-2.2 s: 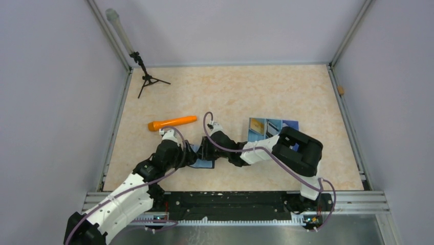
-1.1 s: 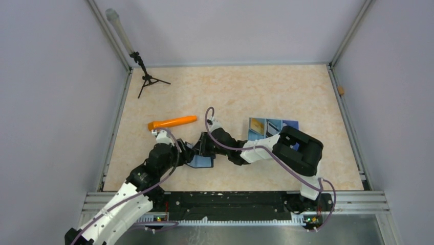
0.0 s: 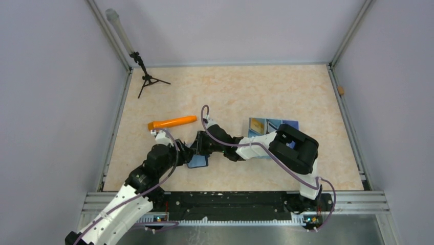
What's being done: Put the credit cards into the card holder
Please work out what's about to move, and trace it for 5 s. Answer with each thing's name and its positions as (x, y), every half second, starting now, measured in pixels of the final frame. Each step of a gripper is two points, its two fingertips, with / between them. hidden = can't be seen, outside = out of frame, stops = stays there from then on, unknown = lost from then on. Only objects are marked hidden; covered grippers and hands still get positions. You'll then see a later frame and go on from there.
blue folding card holder: (197, 156) (197, 155) (195, 154) (194, 153) (194, 152) (203, 151) (213, 149) stops
dark credit card: (273, 127) (273, 127) (273, 127) (273, 127) (273, 127) hidden hidden hidden (273, 138) (270, 137) (268, 136)
robot's left gripper: (185, 153)/(194, 151) (184, 153)/(195, 150) (185, 157)/(193, 154) (183, 161)/(193, 158) (185, 159)/(186, 159) (193, 156)/(193, 156) (203, 154)/(204, 154) (201, 152)/(206, 151) (200, 149)/(205, 148) stops
robot's right gripper: (188, 150)/(190, 150) (187, 149)/(189, 149) (186, 143)/(188, 143) (186, 142)/(187, 142) (189, 141)/(194, 141) (214, 129)/(229, 127) (252, 129)/(271, 129) (258, 128)/(277, 130) (256, 130)/(272, 131) (255, 128)/(269, 129) (255, 126)/(267, 127)

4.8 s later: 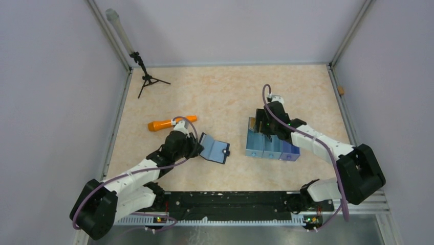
robot's right gripper: (255, 127)/(268, 128) (257, 126)/(266, 127) (259, 124)/(266, 124) (263, 122)/(266, 122) (259, 123)/(270, 123) (255, 126)/(269, 127) (253, 123)/(264, 124) (256, 123)/(260, 124) (259, 122)/(259, 122) (265, 124)/(265, 124) (266, 127)/(267, 127)

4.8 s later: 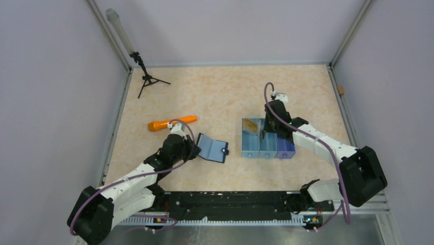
blue folding card holder: (213, 148) (213, 148) (214, 150) (217, 162) (220, 173) (220, 176) stops
white credit card: hidden hidden (266, 124) (242, 146) (222, 170) (224, 179) (226, 182) stops
robot's left gripper: (198, 149)/(200, 149) (199, 149)/(199, 149) (199, 149)/(199, 149) (203, 153)/(203, 153) (207, 170)/(207, 170) (209, 173)/(209, 173) (210, 173)/(210, 173) stops
robot's right gripper: (267, 125)/(267, 125) (267, 130)/(267, 130) (269, 118)/(269, 118) (232, 137)/(232, 137) (224, 171)/(224, 171) (228, 179)/(228, 179) stops

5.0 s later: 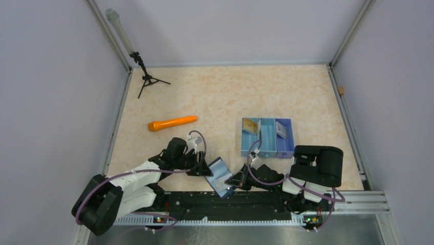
white credit card: (224, 182) (224, 180) (225, 175) (225, 170) (224, 166) (223, 162) (222, 163) (221, 160) (222, 154) (224, 159) (226, 169)
robot's left gripper: (207, 174)/(213, 174) (203, 166)/(213, 167) (202, 152)/(214, 155) (202, 154)/(214, 157) (202, 156)/(214, 159) (208, 158)/(216, 163) (212, 162)/(217, 166) (218, 168)/(218, 168) (218, 160)/(218, 160) (218, 158)/(218, 158) (203, 150)/(216, 154)
robot's right gripper: (225, 181)/(225, 181) (226, 177)/(226, 177) (230, 174)/(230, 174) (226, 169)/(226, 169) (225, 165)/(225, 165) (225, 161)/(225, 161) (223, 165)/(223, 165) (223, 164)/(224, 161) (227, 160)/(231, 156) (222, 153)/(222, 153) (224, 165)/(224, 165)

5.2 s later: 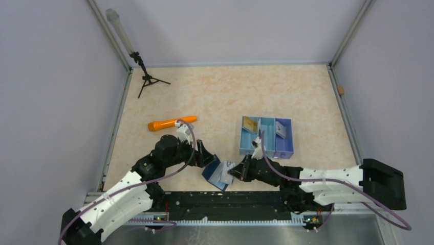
blue folding card holder: (218, 173) (219, 173) (220, 173) (219, 174) (218, 174) (216, 173) (213, 170) (212, 167) stops
white credit card: (227, 173) (232, 171) (237, 170) (233, 166) (228, 162) (224, 164) (219, 166) stops
robot's left gripper: (201, 154)/(215, 157) (203, 160)/(217, 165) (204, 162)/(217, 167) (204, 163)/(218, 168) (203, 166)/(217, 171) (205, 169)/(211, 170) (202, 170)/(202, 170) (199, 168)/(199, 168) stops
robot's right gripper: (228, 171)/(228, 171) (238, 169)/(238, 169) (237, 169)/(237, 169) (235, 166)/(235, 166) (227, 161)/(227, 161) (220, 161)/(220, 161) stops

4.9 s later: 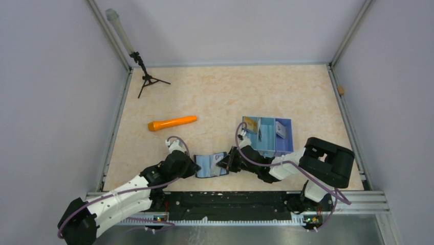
blue folding card holder: (211, 165) (211, 165) (212, 165) (210, 165) (210, 165) (210, 165) (209, 165) (210, 166) (217, 166) (222, 164) (224, 159)
blue three-compartment tray: (267, 137) (267, 137) (267, 137) (267, 137) (267, 137) (267, 137) (266, 137) (266, 137) (266, 136) (269, 132) (279, 127)
gold credit card: (250, 125) (250, 125) (250, 124) (250, 124) (250, 124) (250, 124) (250, 123) (250, 124) (250, 123) (253, 119) (263, 114)
dark credit card: (260, 129) (260, 129) (260, 129) (260, 129) (260, 129) (260, 129) (259, 128) (259, 129) (259, 128) (262, 124) (272, 119)
white credit card: (217, 164) (216, 164) (215, 164) (214, 164) (214, 164) (213, 164) (211, 164) (213, 166) (223, 164) (237, 158) (252, 152)
silver credit card: (281, 130) (281, 130) (281, 130) (281, 130) (281, 130) (281, 130) (281, 130) (281, 130) (280, 130) (284, 128) (293, 122)
robot's left gripper: (199, 168)/(199, 168) (199, 168)/(199, 168) (197, 168)/(202, 166) (197, 168)/(200, 166) (197, 167)/(200, 166) (198, 168)/(201, 167) (198, 168)/(201, 167) (200, 169)/(201, 169) (208, 169)/(209, 169) (216, 165)/(216, 165) (216, 159)/(217, 159)
robot's right gripper: (217, 163)/(217, 163) (216, 162)/(216, 162) (215, 162)/(215, 162) (212, 161)/(212, 161) (214, 163)/(214, 163) (213, 164)/(213, 164) (211, 163)/(211, 163) (212, 165)/(212, 165) (223, 163)/(223, 163) (241, 155)/(241, 155) (259, 146)/(259, 146)

